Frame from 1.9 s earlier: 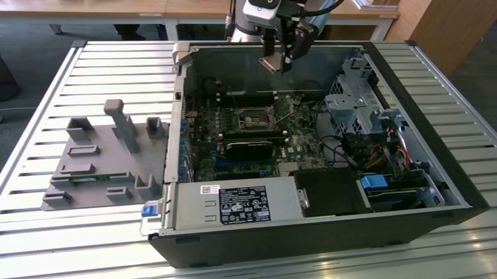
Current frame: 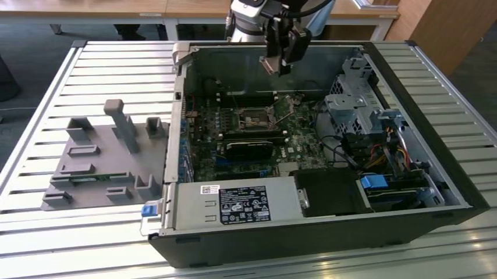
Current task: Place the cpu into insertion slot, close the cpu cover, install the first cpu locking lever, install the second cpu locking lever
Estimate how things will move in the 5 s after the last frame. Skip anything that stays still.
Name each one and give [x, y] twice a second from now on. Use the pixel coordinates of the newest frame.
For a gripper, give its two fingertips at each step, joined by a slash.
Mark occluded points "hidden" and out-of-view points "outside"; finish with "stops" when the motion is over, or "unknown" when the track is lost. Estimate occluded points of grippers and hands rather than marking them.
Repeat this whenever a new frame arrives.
square silver CPU: [271, 64] [270, 66] [270, 67] [269, 68] [268, 71] [267, 73] [267, 76] [266, 79] [266, 81] [265, 84] [264, 87]
gripper: [281, 81]/[271, 66] [280, 82]/[272, 67] [279, 83]/[272, 68] [277, 85]/[270, 70] [275, 88]/[268, 73] [274, 91]/[268, 75] [273, 92]/[268, 77] [273, 95]/[268, 80] [272, 97]/[267, 82] [272, 100]/[267, 85] [271, 102]/[266, 87]

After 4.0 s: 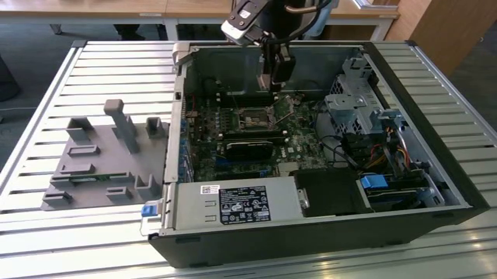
square silver CPU: [266, 81] [265, 84] [264, 87] [263, 90] [263, 92] [262, 94] [261, 96] [260, 97] [259, 99] [258, 100] [257, 102]
gripper: [272, 97]/[267, 82] [272, 100]/[267, 85] [271, 102]/[266, 87] [270, 105]/[265, 90] [269, 108]/[264, 93] [269, 110]/[264, 95] [267, 111]/[262, 96] [266, 112]/[261, 97] [265, 113]/[260, 99] [264, 115]/[260, 100] [263, 117]/[259, 102]

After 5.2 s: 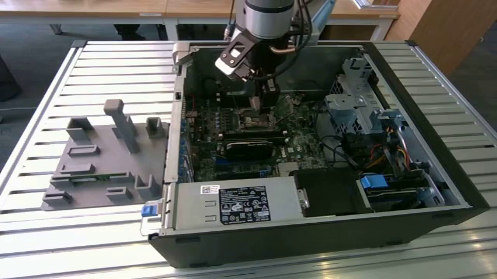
square silver CPU: [256, 103] [256, 104] [255, 106] [254, 107] [253, 109] [253, 110] [252, 111] stops
gripper: [263, 118]/[259, 103] [262, 118]/[258, 104] [261, 120]/[258, 106] [260, 121]/[257, 107] [259, 122]/[256, 108] [258, 123]/[255, 109] [257, 125]/[254, 110] stops

